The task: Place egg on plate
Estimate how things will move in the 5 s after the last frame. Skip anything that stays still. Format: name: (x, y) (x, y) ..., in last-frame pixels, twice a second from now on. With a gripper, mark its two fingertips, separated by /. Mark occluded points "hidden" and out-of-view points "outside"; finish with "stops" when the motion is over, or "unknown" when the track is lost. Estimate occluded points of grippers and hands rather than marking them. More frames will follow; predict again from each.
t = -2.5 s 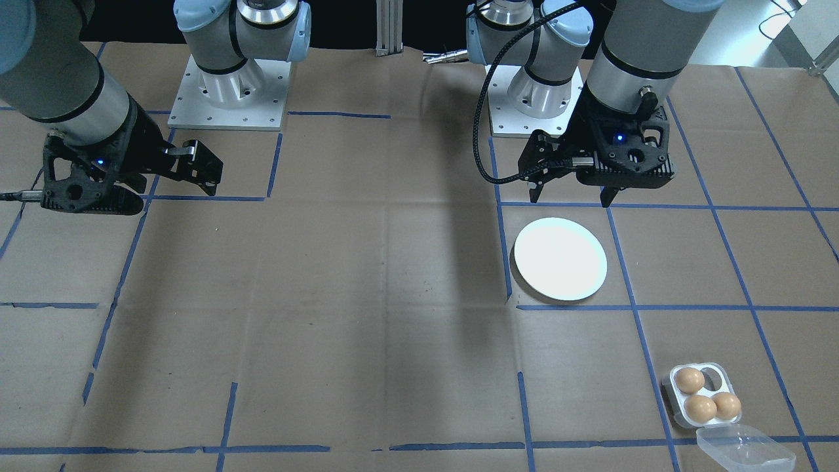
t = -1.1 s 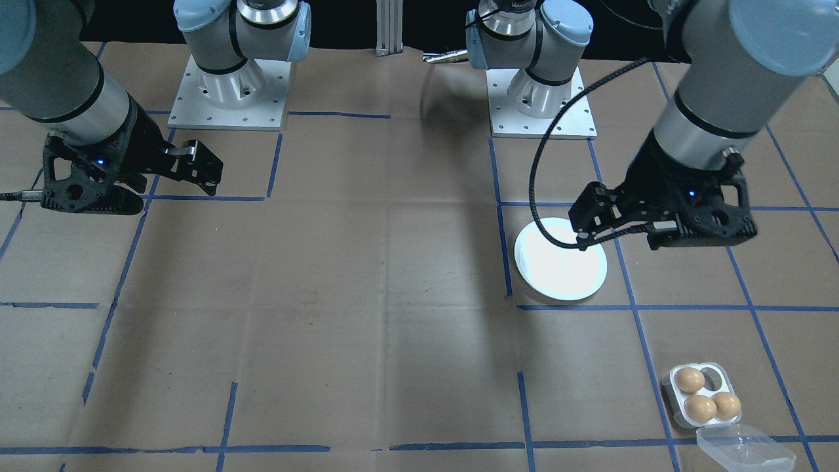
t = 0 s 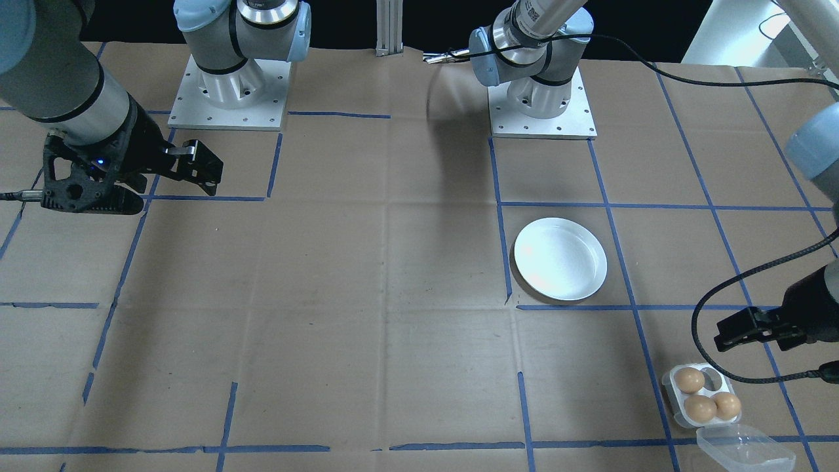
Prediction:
brown egg: (690, 380) (690, 380) (690, 380) (690, 380) (690, 380) (692, 380) (697, 380) (700, 349) (648, 291) (592, 259) (585, 270)
robot's left gripper: (779, 342)/(721, 343) (750, 368)/(698, 369) (726, 381)/(681, 382) (710, 376)/(672, 377) (707, 378)/(675, 380) (699, 381)/(682, 381) (697, 380)/(692, 380) (717, 355)/(713, 355) (649, 286)/(646, 286) (579, 246)/(574, 247) (590, 247)/(548, 250)

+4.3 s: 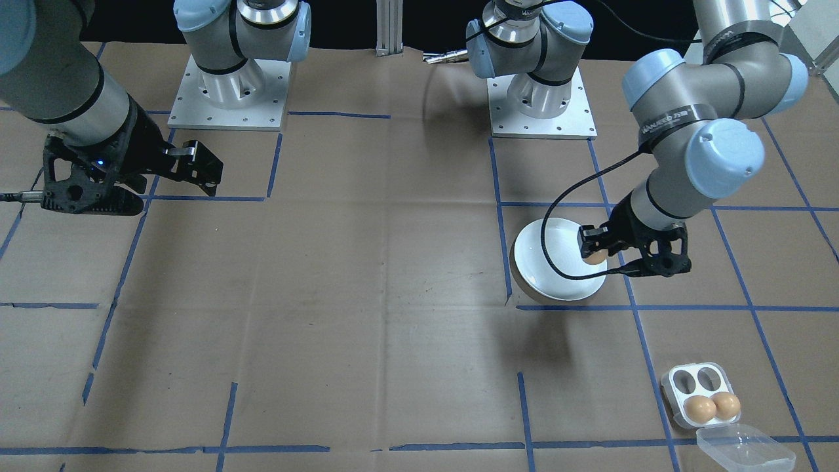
brown egg: (595, 254) (588, 265) (581, 275) (575, 283) stops
robot's left gripper: (599, 254)/(596, 254) (591, 246)/(551, 249) (595, 248)/(551, 251) (635, 252)/(585, 256) (678, 278)/(622, 279) (735, 305)/(677, 293) (784, 350)/(724, 319) (786, 399)/(740, 349) (762, 415)/(725, 365) (750, 420)/(715, 372) (742, 421)/(711, 380)

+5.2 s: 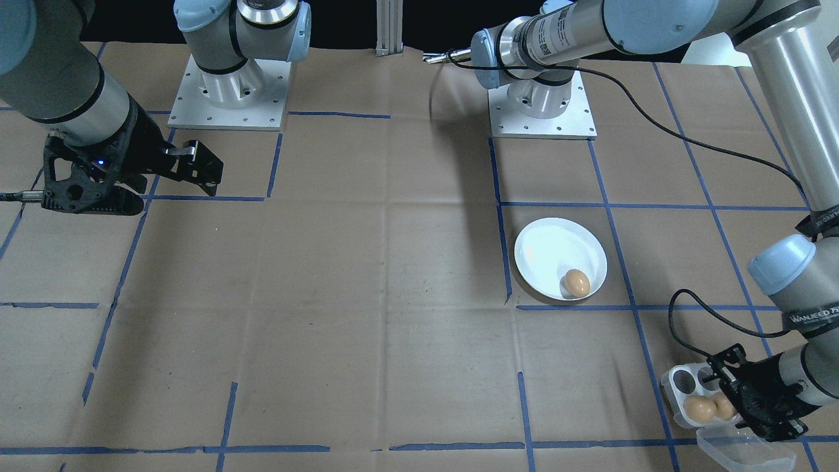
brown egg: (726, 405) (724, 404) (727, 398) (742, 386) (681, 334) (618, 281) (562, 255) (555, 266) (552, 279) stops
robot's left gripper: (738, 419)/(711, 383) (729, 412)/(713, 391) (730, 410)/(717, 393) (750, 394)/(737, 378) (705, 331)/(689, 319) (604, 272)/(590, 268) (572, 252)/(545, 249) (582, 256)/(537, 252) (598, 260)/(550, 263) (644, 275)/(594, 284) (731, 327)/(679, 337)

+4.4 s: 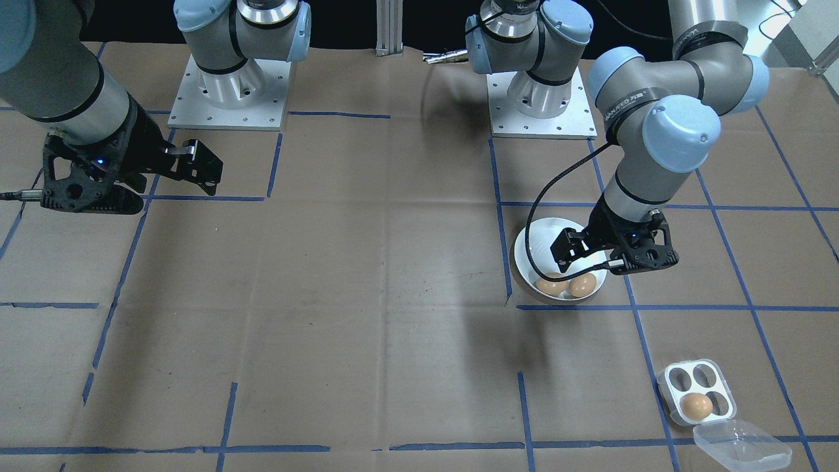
brown egg: (696, 405) (696, 405) (696, 405) (696, 405) (697, 406) (698, 406) (700, 406) (703, 399) (659, 351) (615, 303) (581, 271)
robot's left gripper: (634, 271)/(584, 279) (715, 316)/(663, 326) (761, 377)/(710, 384) (721, 390)/(674, 394) (728, 398)/(684, 402) (717, 403)/(686, 406) (703, 403)/(691, 404) (713, 397)/(702, 398) (705, 333)/(695, 333) (626, 265)/(617, 266) (583, 265)/(572, 266)

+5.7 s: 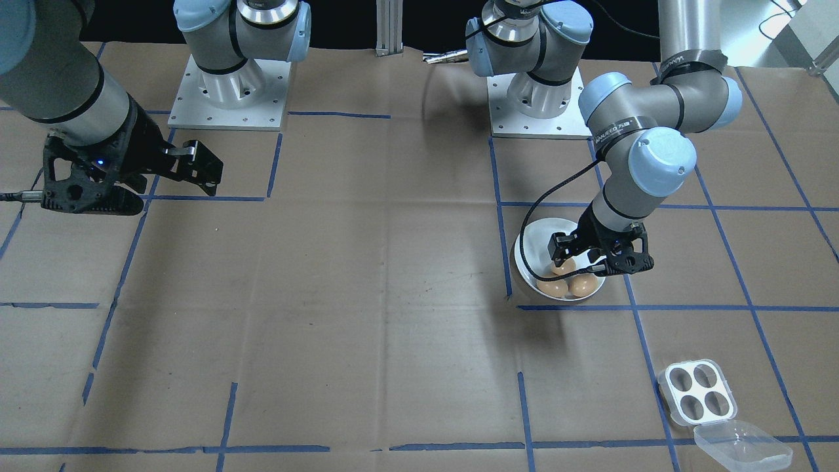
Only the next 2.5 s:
robot's left gripper: (597, 257)/(554, 262) (610, 232)/(563, 238) (607, 183)/(556, 191) (597, 158)/(541, 167) (588, 160)/(529, 164) (590, 161)/(529, 161)

